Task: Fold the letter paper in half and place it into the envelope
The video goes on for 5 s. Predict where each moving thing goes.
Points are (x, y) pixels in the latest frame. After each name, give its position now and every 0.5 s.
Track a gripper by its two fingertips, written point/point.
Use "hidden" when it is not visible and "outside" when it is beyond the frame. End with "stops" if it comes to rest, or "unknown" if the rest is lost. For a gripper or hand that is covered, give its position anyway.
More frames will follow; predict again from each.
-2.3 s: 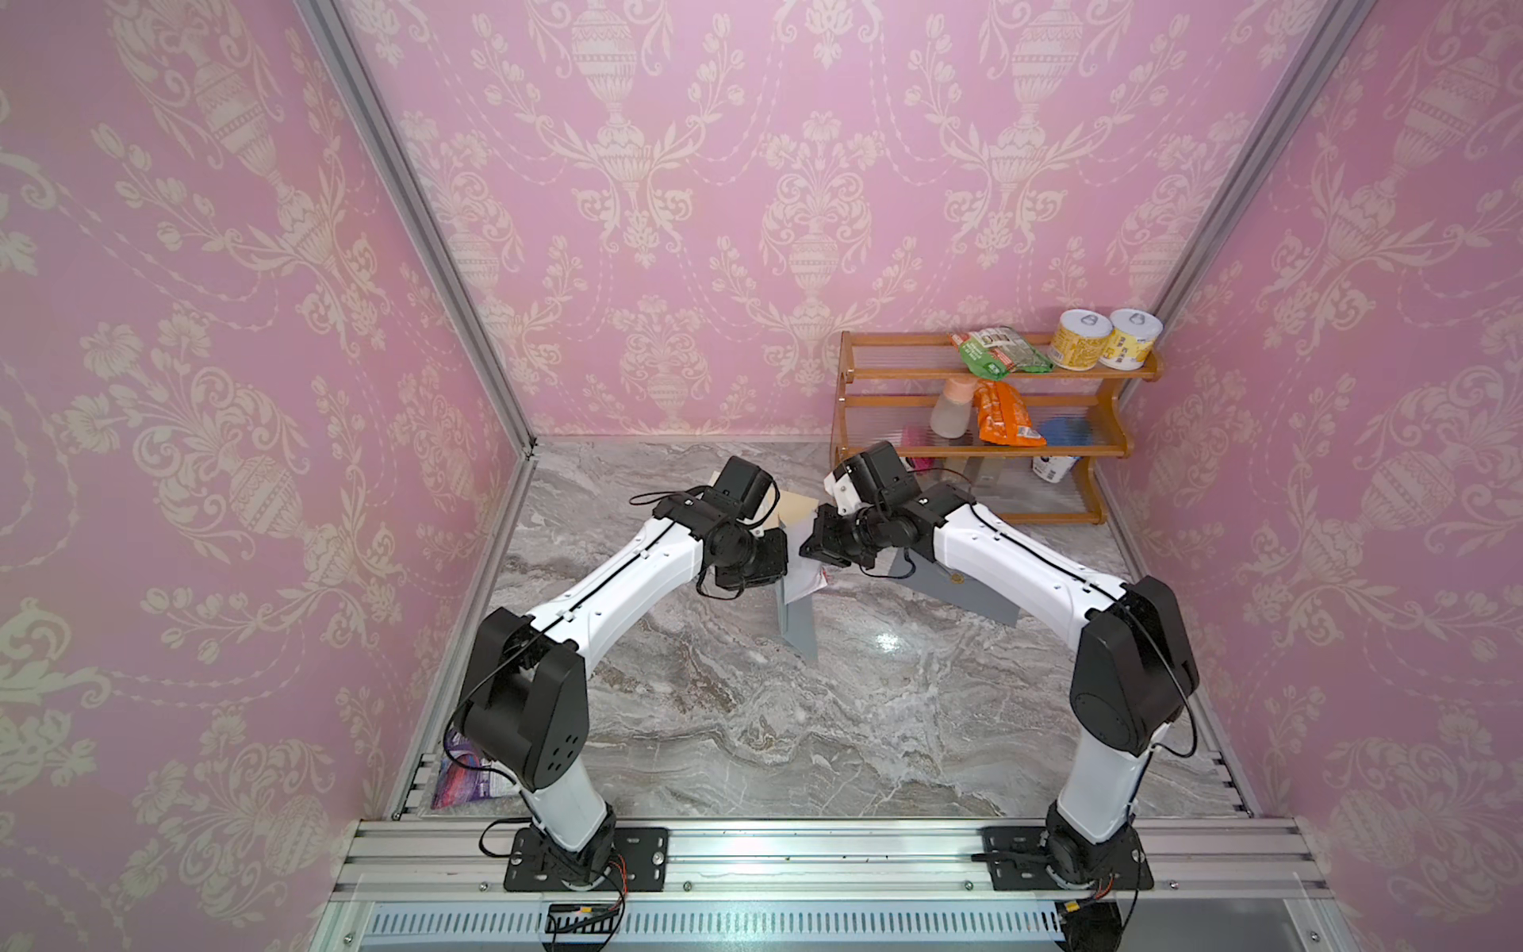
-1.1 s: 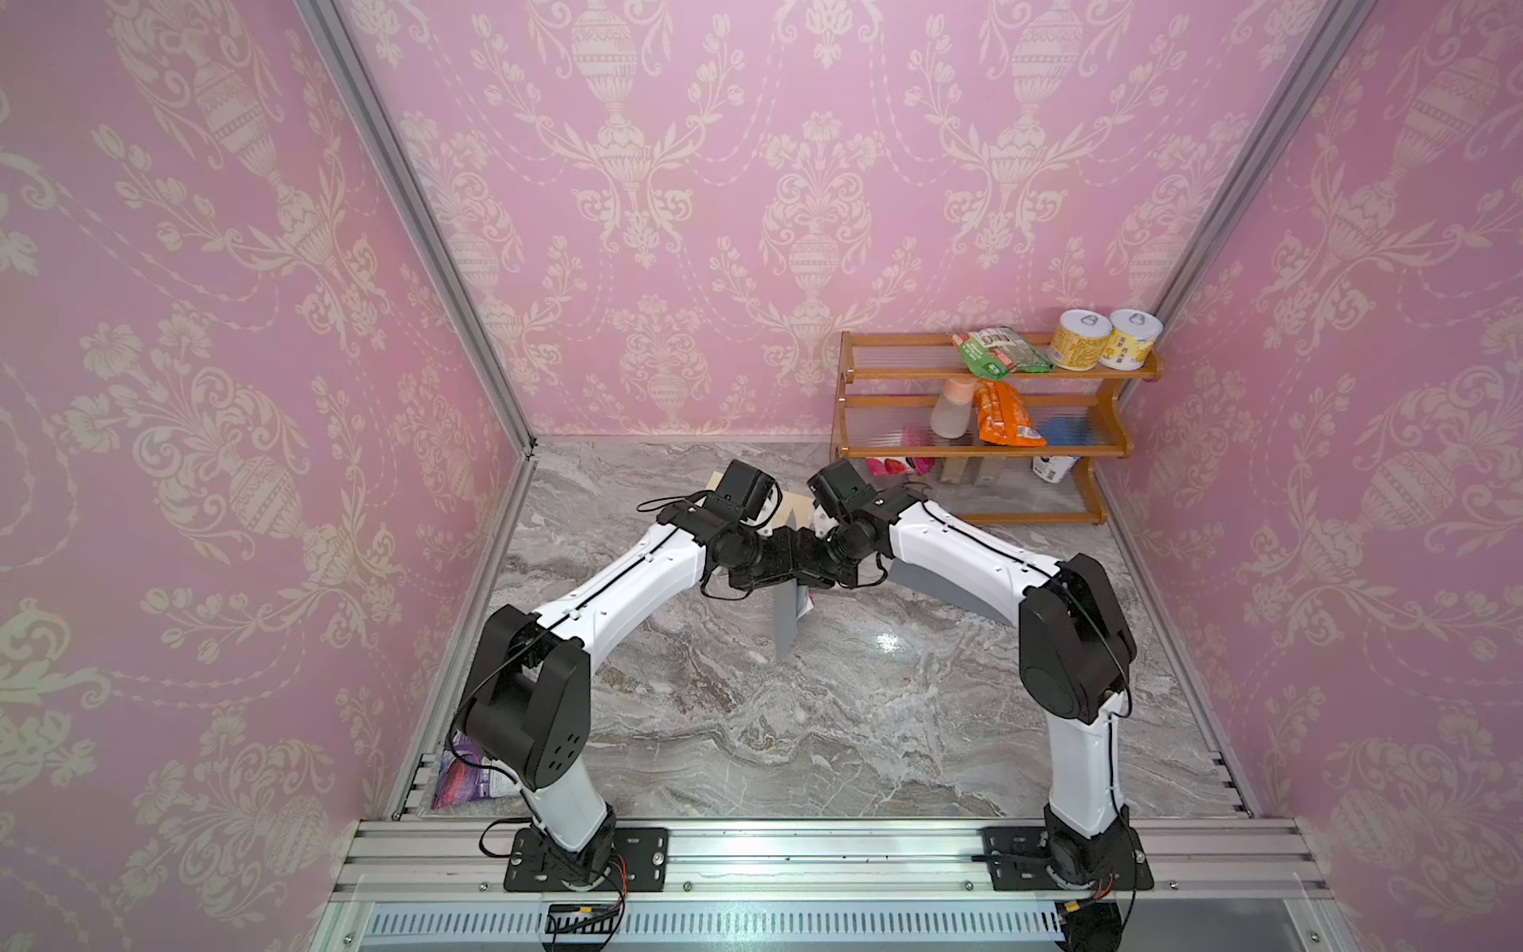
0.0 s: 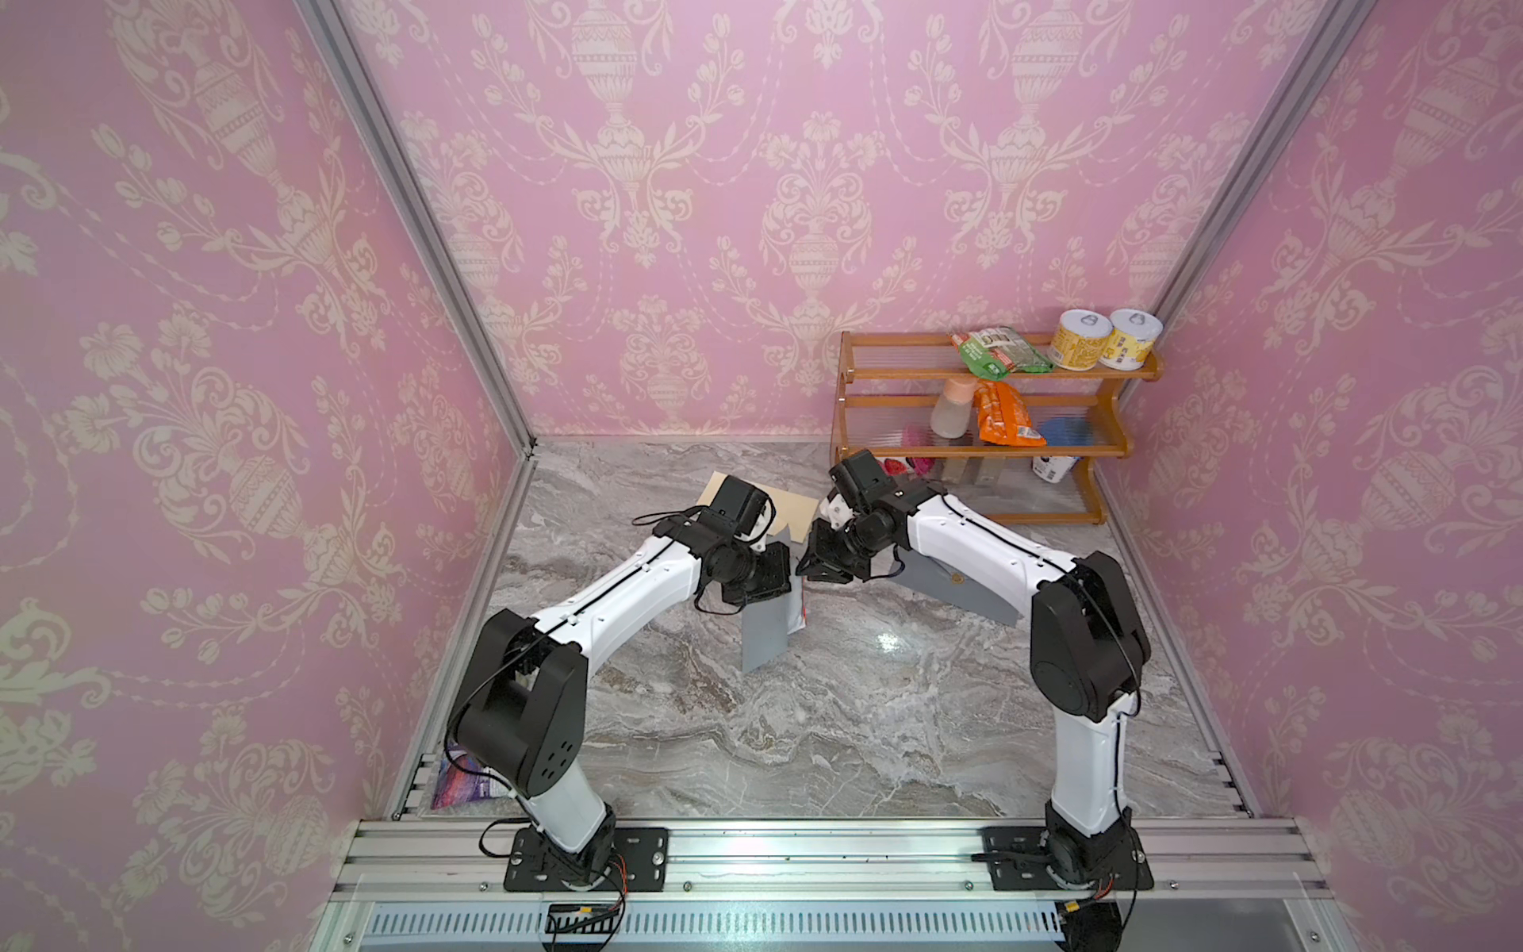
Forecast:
robot's right gripper: (797, 572)/(808, 577) (793, 574)/(793, 574) (786, 588)/(786, 588) (782, 594)/(786, 597) (787, 589)/(807, 600) (779, 602)/(795, 609) (775, 610)/(788, 616) (777, 615)/(789, 620) (780, 618)/(781, 618) (779, 594)/(780, 594) (783, 579)/(784, 580)

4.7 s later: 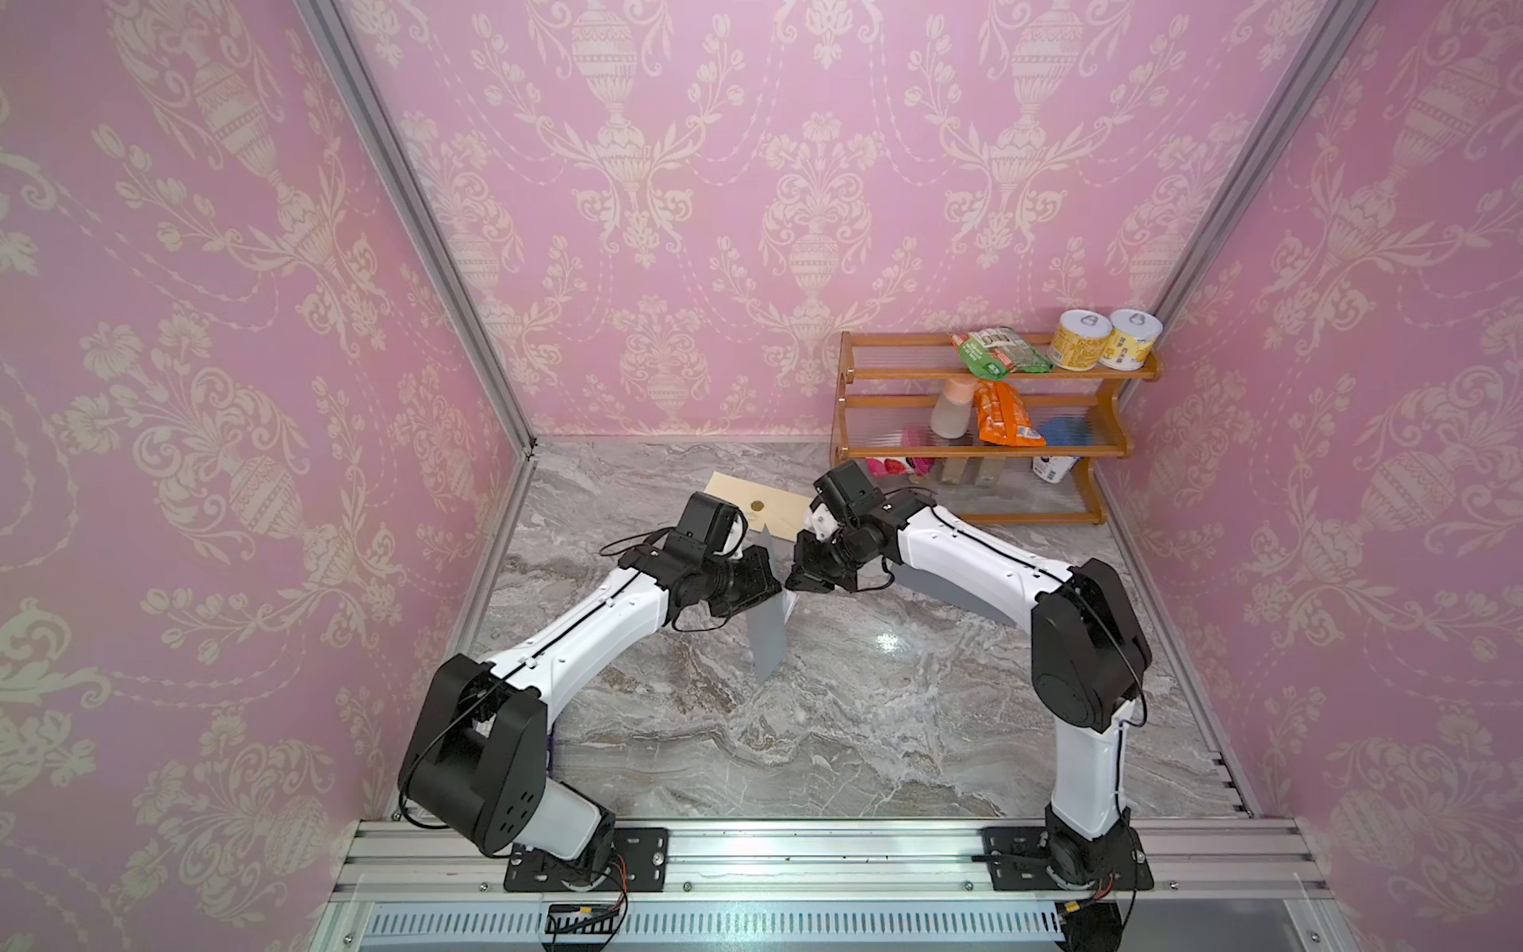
blue-gray envelope: (766, 616) (759, 610) (752, 606) (750, 601) (773, 586) (759, 615) (794, 585) (809, 601) (814, 633) (811, 615) (812, 605)
white and red letter paper: (773, 609) hidden hidden hidden (788, 585) (772, 612) (807, 592) (812, 609) (807, 638) (807, 621) (810, 611)
robot's left gripper: (780, 589)/(780, 589) (779, 583)/(779, 583) (774, 572)/(774, 571) (771, 569)/(771, 569) (781, 567)/(782, 566) (773, 610)/(773, 609) (806, 565)/(807, 564) (773, 648)/(774, 647) (774, 632)/(775, 632) (784, 604)/(784, 604) (790, 596)/(790, 596)
robot's right gripper: (786, 585)/(787, 586) (782, 588)/(783, 589) (772, 601)/(773, 601) (762, 608)/(773, 613) (801, 576)/(847, 600) (808, 583)/(856, 605) (829, 574)/(878, 597) (813, 589)/(860, 605) (801, 627)/(840, 630) (795, 619)/(826, 619) (801, 620)/(814, 620)

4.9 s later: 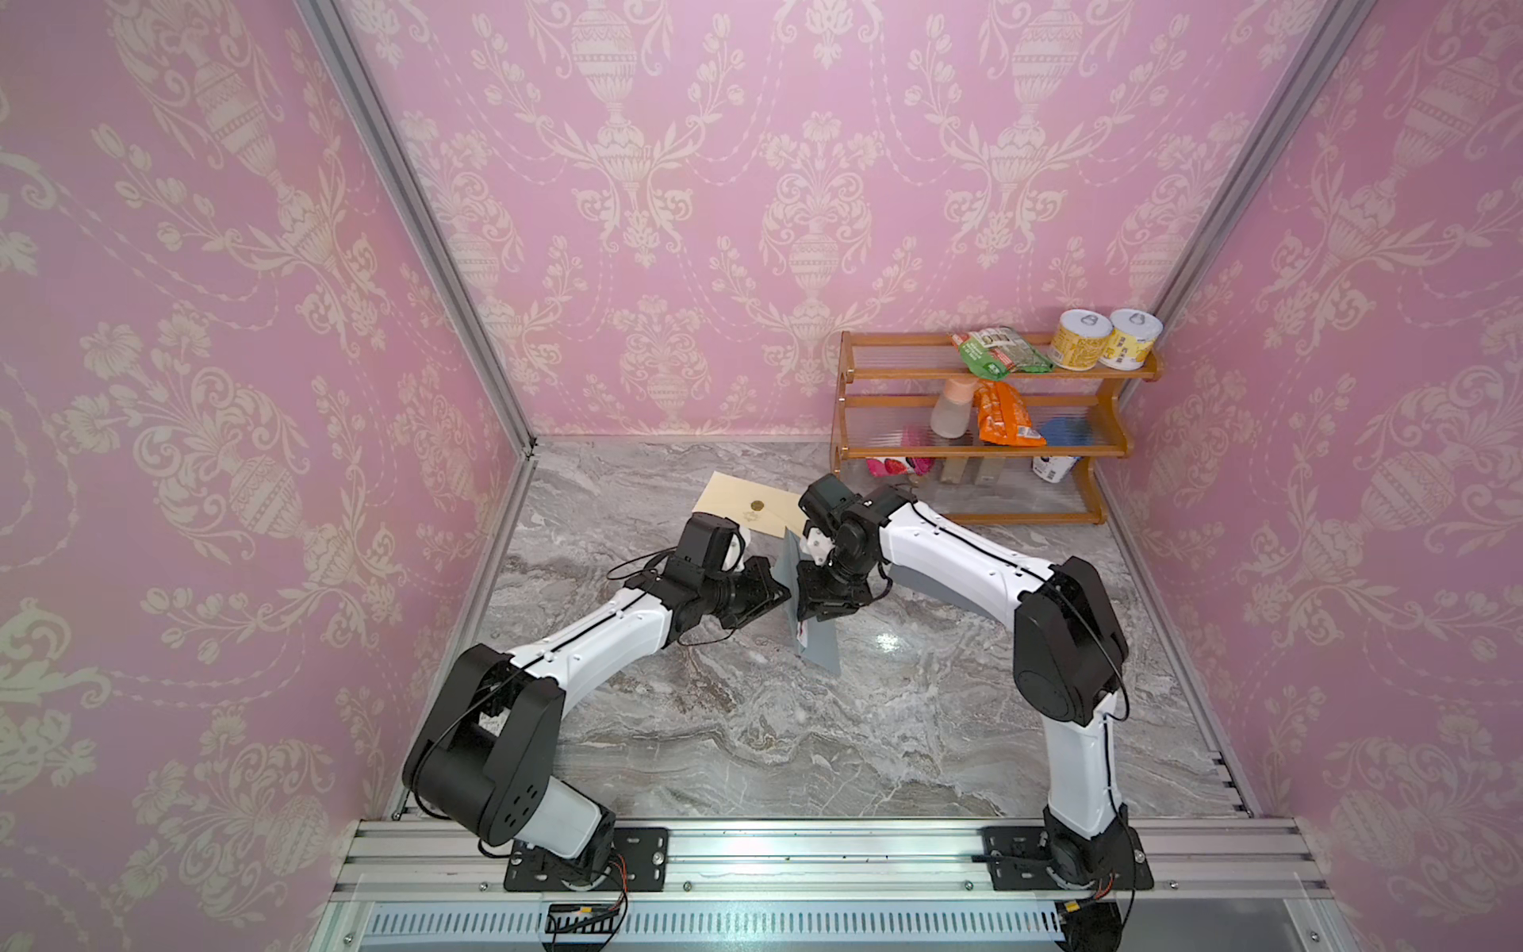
white and red letter paper: (809, 612) (811, 609) (809, 600) (811, 598) (812, 595) (816, 589) (818, 580) (817, 573) (815, 546) (827, 521) (841, 520)
robot's left gripper: (789, 595)/(789, 595) (793, 592)/(793, 592) (798, 583)/(798, 582) (798, 587)/(799, 587) (802, 582)/(803, 582) (804, 584)/(805, 584) (807, 578)/(807, 578) (808, 583)/(808, 583) (806, 590)/(806, 590) (769, 615)/(798, 597) (777, 571)/(829, 550)
robot's right gripper: (800, 618)/(817, 619) (809, 616)/(809, 616) (812, 586)/(812, 585) (814, 576)/(815, 576) (813, 564)/(814, 563) (810, 548)/(811, 548) (821, 586)/(821, 586) (827, 614)/(827, 614) (816, 552)/(816, 552) (830, 523)/(831, 523) (846, 525)/(846, 525)

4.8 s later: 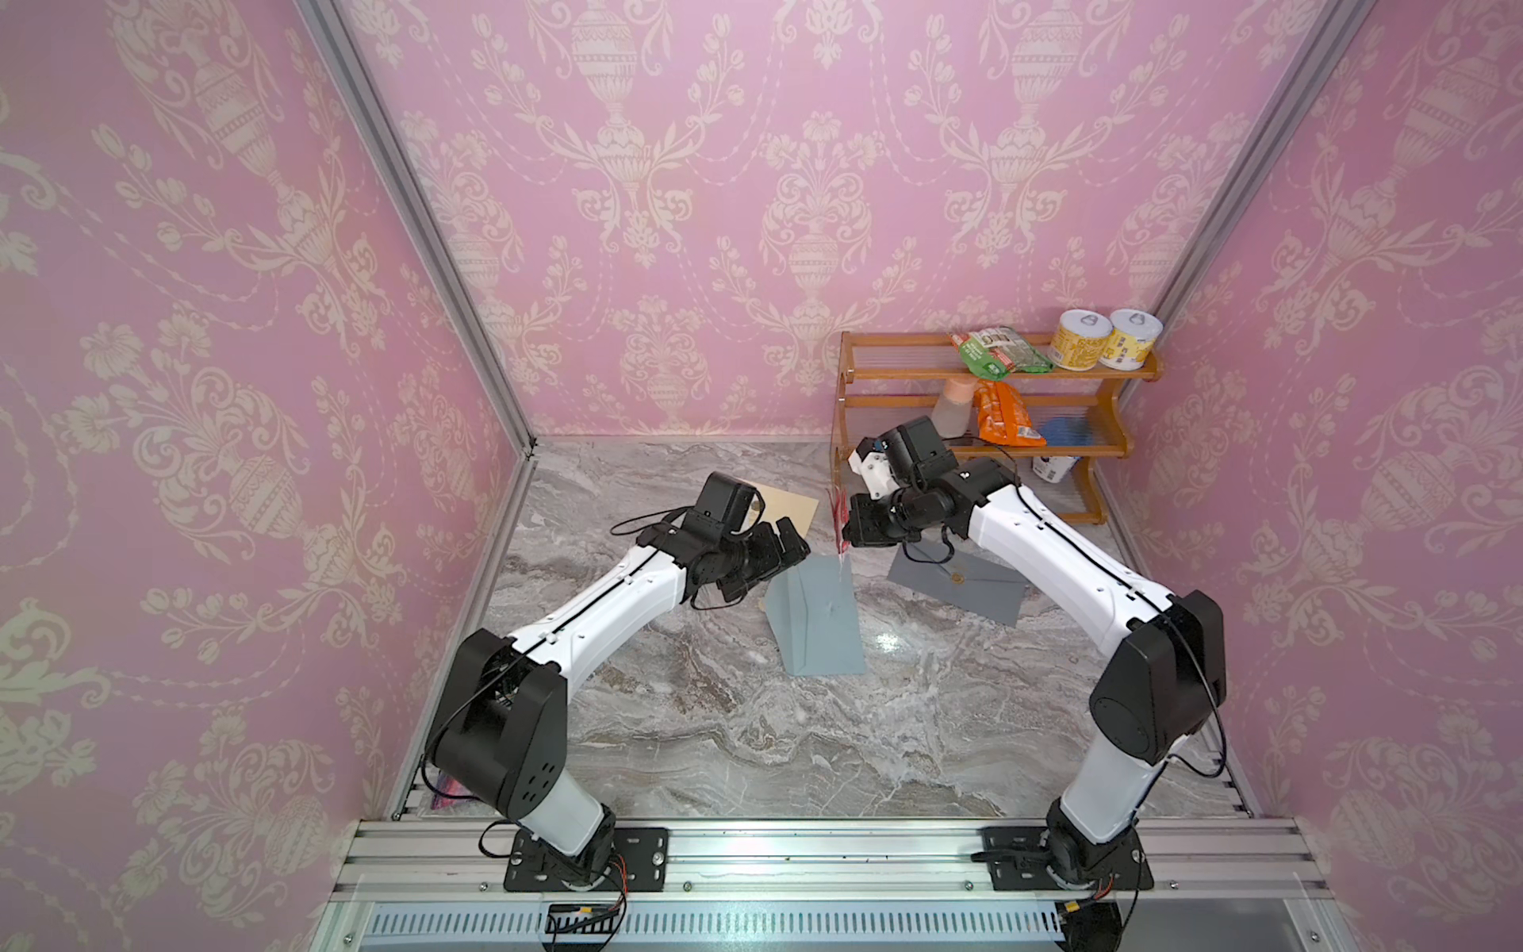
white and red letter paper: (840, 519) (842, 522) (845, 526) (833, 546) (821, 566) (816, 559) (815, 534) (814, 515) (814, 519) (798, 518) (795, 537)
robot's left gripper: (761, 579)/(809, 551) (786, 574)/(844, 579) (801, 545)/(849, 554) (821, 554)/(821, 555) (799, 563)/(800, 563) (810, 565)/(811, 565) (787, 556)/(794, 554) (767, 563)/(810, 534) (782, 546)/(812, 514) (775, 511)/(776, 511) (783, 546)/(783, 546)
robot's right gripper: (844, 534)/(845, 534) (845, 522)/(845, 523) (838, 531)/(839, 532) (821, 510)/(868, 541) (828, 543)/(870, 568) (817, 527)/(841, 559) (829, 533)/(829, 534) (835, 497)/(835, 498) (837, 519)/(837, 520) (846, 496)/(853, 546) (814, 524)/(827, 559)

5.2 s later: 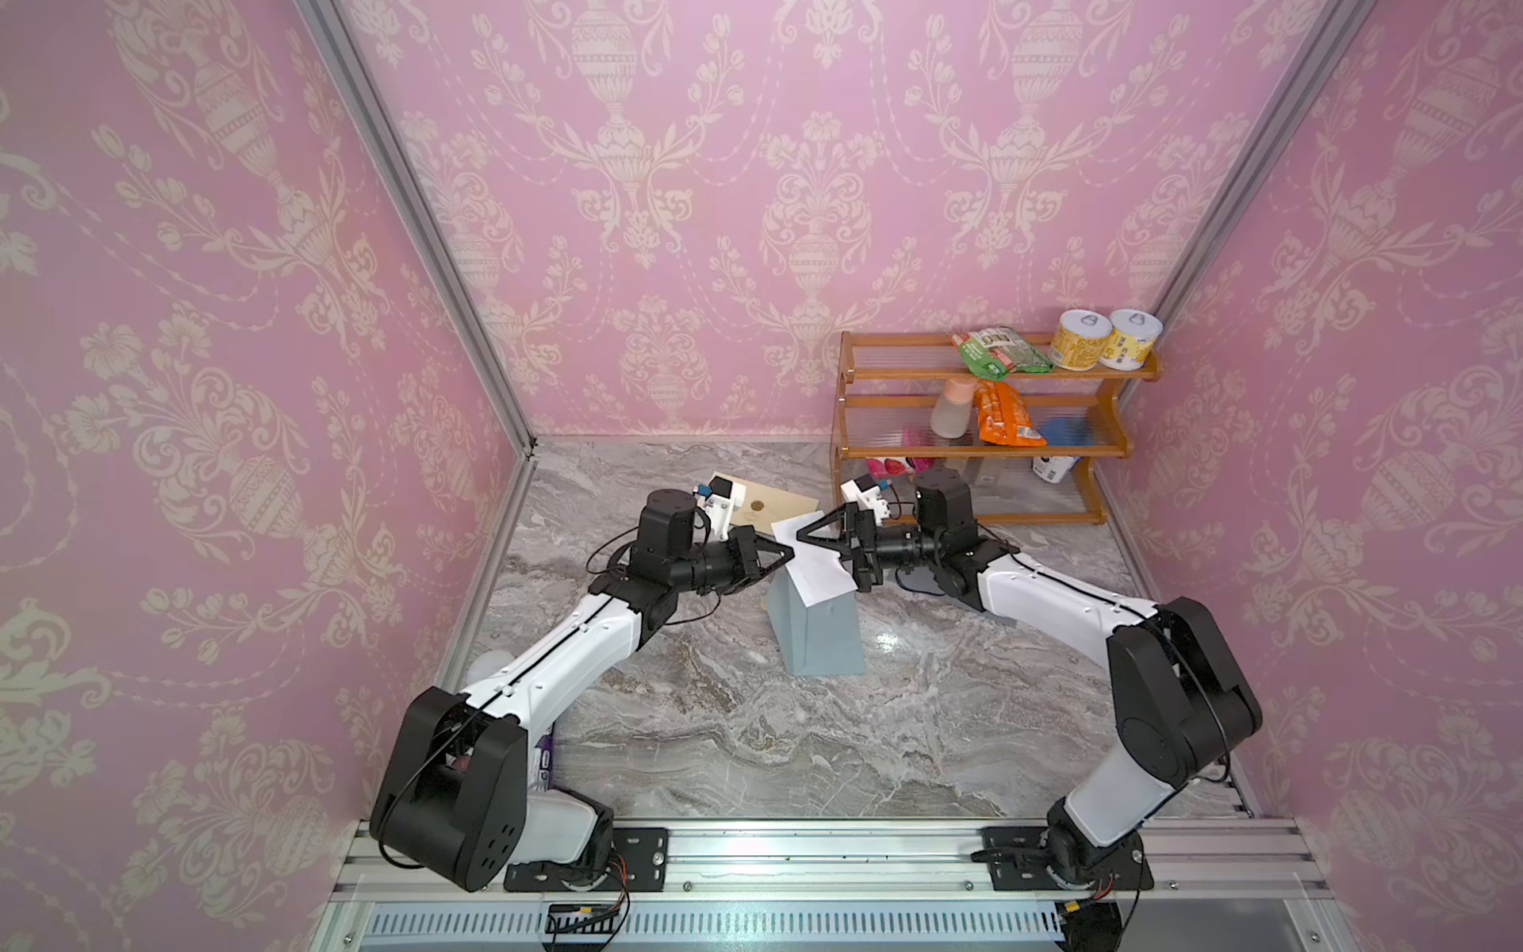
white and red letter paper: (811, 559) (822, 562) (823, 564) (814, 567) (825, 589) (852, 615) (868, 619) (874, 601) (867, 575) (838, 578) (826, 585)
robot's left gripper: (793, 554)/(793, 554) (804, 557)/(805, 556) (805, 558)/(805, 558) (788, 563)/(789, 563) (720, 592)/(767, 571) (706, 643)/(762, 631) (728, 631)/(782, 620) (770, 609)/(773, 608) (798, 562)/(799, 562) (800, 570)/(801, 570) (811, 578)/(811, 578)
robot's right gripper: (798, 535)/(811, 567) (801, 533)/(814, 565) (806, 517)/(805, 547) (810, 544)/(812, 554) (824, 567)/(825, 568) (863, 607)/(864, 607) (871, 606)/(872, 607) (876, 596)/(877, 597) (870, 550)/(871, 550) (841, 566)/(842, 566) (816, 558)/(817, 558)

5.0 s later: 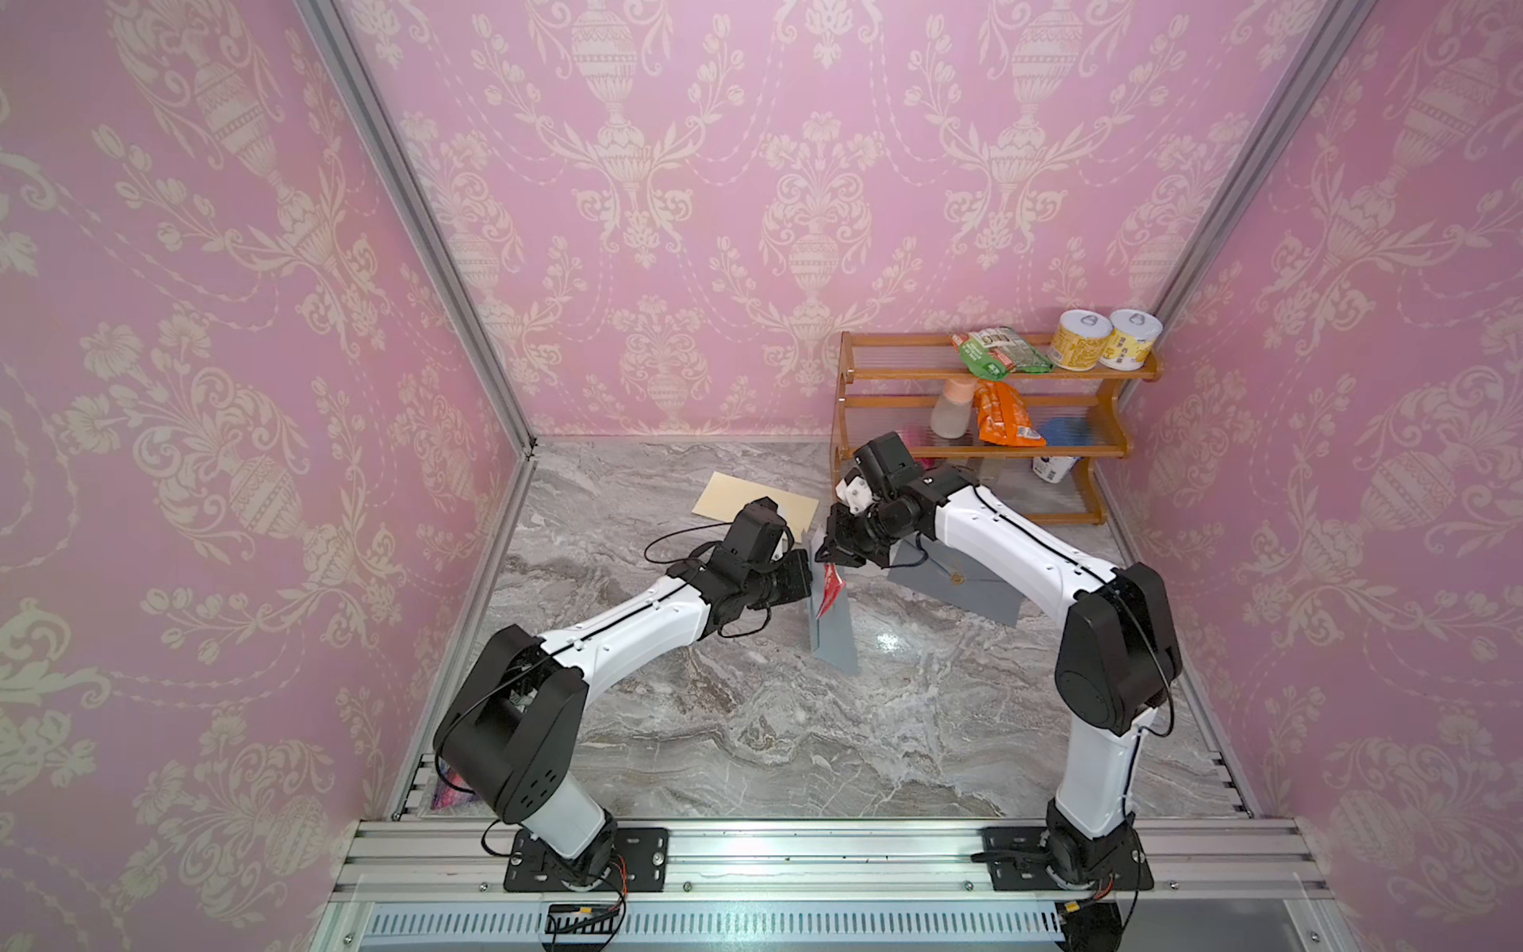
white and red letter paper: (826, 585) (827, 593) (826, 600) (826, 603) (830, 612) (829, 617) (827, 620) (823, 626) (823, 626) (819, 626) hidden
robot's left gripper: (811, 578)/(811, 578) (812, 580)/(813, 580) (816, 582)/(816, 582) (816, 580)/(816, 580) (816, 580)/(816, 580) (812, 584)/(813, 584) (790, 607)/(790, 607) (740, 615)/(792, 593) (737, 619)/(738, 619) (787, 605)/(787, 605) (817, 612)/(817, 611)
robot's right gripper: (816, 558)/(817, 558) (812, 571)/(813, 571) (819, 583)/(819, 583) (824, 572)/(831, 575) (829, 587)/(830, 587) (826, 592)/(837, 595) (845, 575)/(885, 588) (855, 590)/(860, 591) (848, 617)/(848, 617) (839, 624)/(840, 624) (831, 623)/(832, 624)

